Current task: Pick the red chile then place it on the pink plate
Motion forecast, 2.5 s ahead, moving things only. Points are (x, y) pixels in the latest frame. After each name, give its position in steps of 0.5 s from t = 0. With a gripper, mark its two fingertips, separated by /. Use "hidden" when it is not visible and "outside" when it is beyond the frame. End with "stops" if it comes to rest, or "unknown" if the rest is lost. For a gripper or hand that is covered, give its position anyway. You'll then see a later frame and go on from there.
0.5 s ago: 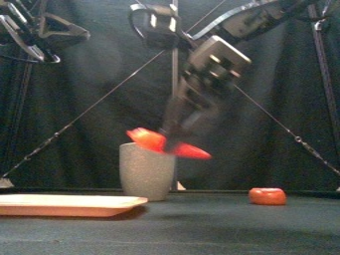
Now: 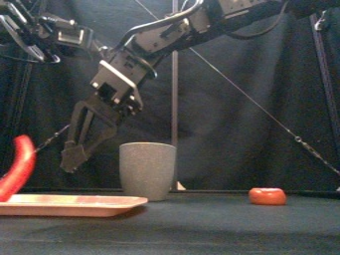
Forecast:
right gripper: (70, 172)/(63, 167) (114, 117)/(109, 118) (158, 63)/(155, 69) (198, 27)/(195, 38) (232, 19)/(227, 30) (266, 10)/(260, 22)

